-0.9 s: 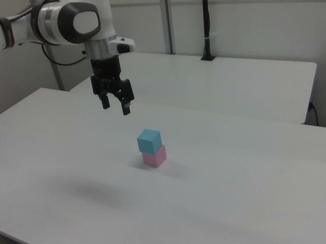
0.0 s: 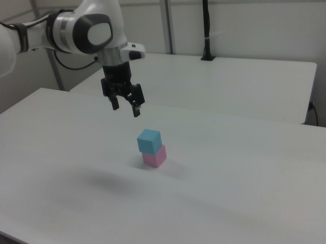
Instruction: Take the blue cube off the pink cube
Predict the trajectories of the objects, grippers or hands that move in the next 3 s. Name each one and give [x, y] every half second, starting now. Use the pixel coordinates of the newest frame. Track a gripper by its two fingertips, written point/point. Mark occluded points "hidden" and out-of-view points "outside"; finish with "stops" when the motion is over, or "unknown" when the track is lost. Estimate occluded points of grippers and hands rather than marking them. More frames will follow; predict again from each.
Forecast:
blue cube: [149, 142] [149, 142] [148, 142] [128, 141] [108, 139] [98, 139] [100, 140]
gripper: [137, 116]/[118, 110] [156, 132]/[136, 126] [161, 146]/[143, 142] [143, 132]/[130, 128] [103, 132]/[91, 129] [107, 143]/[94, 139] [110, 123]/[94, 119]

